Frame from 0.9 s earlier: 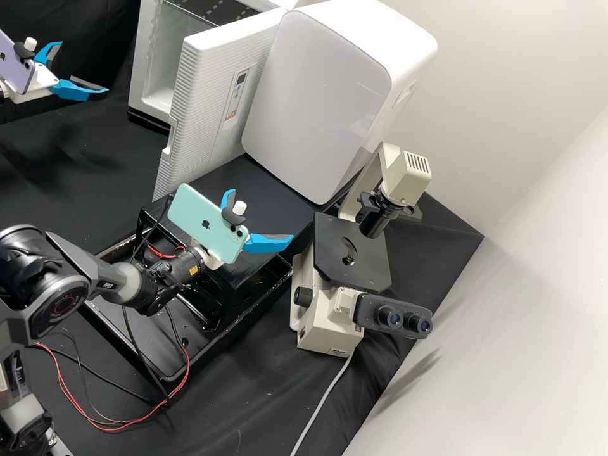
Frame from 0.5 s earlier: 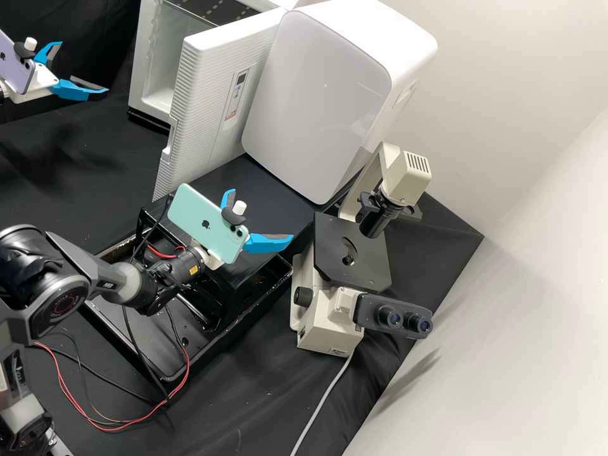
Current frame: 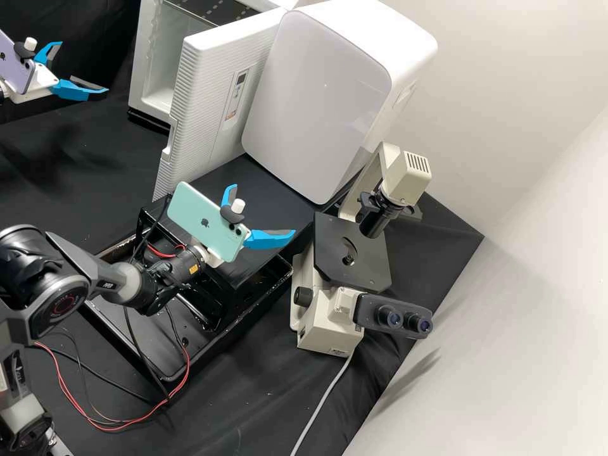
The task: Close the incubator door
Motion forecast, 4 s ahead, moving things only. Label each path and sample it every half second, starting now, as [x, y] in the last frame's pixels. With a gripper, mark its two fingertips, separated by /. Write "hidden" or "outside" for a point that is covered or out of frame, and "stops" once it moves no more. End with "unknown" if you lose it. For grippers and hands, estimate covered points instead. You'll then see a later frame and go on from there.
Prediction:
white ribbed incubator door: [215, 99] [215, 99] [215, 99] [215, 99] [215, 99] [213, 97] [194, 83] [192, 70] [197, 65]
robot's right gripper: [283, 223]/[257, 201] [291, 207]/[264, 184] [319, 166]/[290, 146] [317, 120]/[287, 105] [301, 87]/[270, 77] [282, 65]/[250, 59] [250, 33]/[215, 30] [250, 26]/[215, 22] [249, 39]/[214, 35]

